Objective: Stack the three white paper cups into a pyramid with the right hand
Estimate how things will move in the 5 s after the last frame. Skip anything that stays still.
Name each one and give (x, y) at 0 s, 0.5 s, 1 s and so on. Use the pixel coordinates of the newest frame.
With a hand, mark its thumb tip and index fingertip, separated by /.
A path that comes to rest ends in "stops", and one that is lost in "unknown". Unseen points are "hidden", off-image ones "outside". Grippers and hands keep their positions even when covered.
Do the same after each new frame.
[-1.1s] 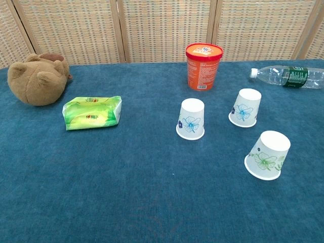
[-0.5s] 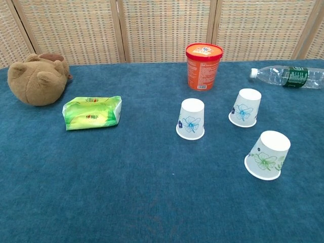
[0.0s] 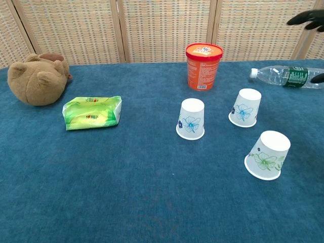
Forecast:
white paper cup with blue flower: (245, 108) (245, 108) (246, 109) (243, 89) (219, 92) (209, 129) (223, 148) (230, 155) (232, 157) stops
robot hand: (311, 81)/(288, 23) (256, 108)/(238, 71) (251, 111)/(241, 92) (249, 92)/(240, 70) (229, 100)/(212, 72) (220, 136)/(199, 112) (233, 155)/(210, 134) (242, 163)/(213, 140) (241, 148)/(196, 106) (223, 126)/(183, 79) (203, 115)/(179, 78)

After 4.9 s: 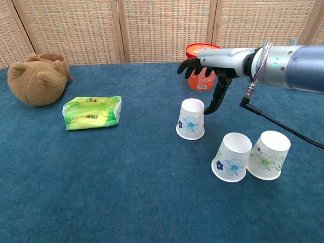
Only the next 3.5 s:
white paper cup with blue flower: (191, 119) (191, 120) (191, 113) (241, 78) (276, 99) (266, 118) (267, 123) (266, 127)
robot hand: (205, 113)/(178, 72) (198, 122)/(182, 100) (193, 113)/(184, 94) (251, 78)/(236, 52) (291, 101)/(273, 74) (279, 120)/(261, 94) (279, 126)/(261, 100) (285, 128)/(251, 79)

